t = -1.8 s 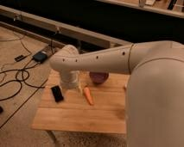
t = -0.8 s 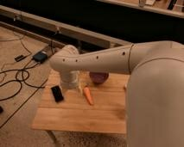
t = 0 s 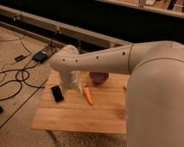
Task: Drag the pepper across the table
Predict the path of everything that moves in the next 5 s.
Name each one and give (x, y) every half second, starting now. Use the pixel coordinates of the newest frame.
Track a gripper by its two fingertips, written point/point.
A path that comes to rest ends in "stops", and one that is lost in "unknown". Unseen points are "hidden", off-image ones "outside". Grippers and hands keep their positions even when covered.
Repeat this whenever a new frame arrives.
robot's right gripper: (64, 97)/(82, 95) (64, 97)/(82, 95) (64, 97)/(82, 95) (64, 97)/(82, 95) (64, 97)/(82, 95) (64, 97)/(82, 95) (64, 97)/(82, 95) (64, 97)/(82, 95) (71, 101)/(89, 98) (75, 106)/(92, 103) (79, 108)/(94, 105)

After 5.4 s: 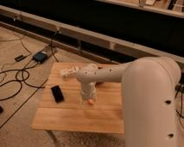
orange carrot-shaped pepper: (88, 96) (88, 96) (89, 96) (89, 96) (90, 98) (89, 104) (85, 118) (77, 135) (71, 142) hidden hidden
robot's right gripper: (80, 108)/(95, 105) (82, 107)/(97, 104) (83, 107)/(97, 104) (86, 107)/(95, 105) (89, 107)/(91, 106) (89, 114)/(90, 114) (86, 130)/(87, 129) (79, 145)/(80, 145) outside outside outside

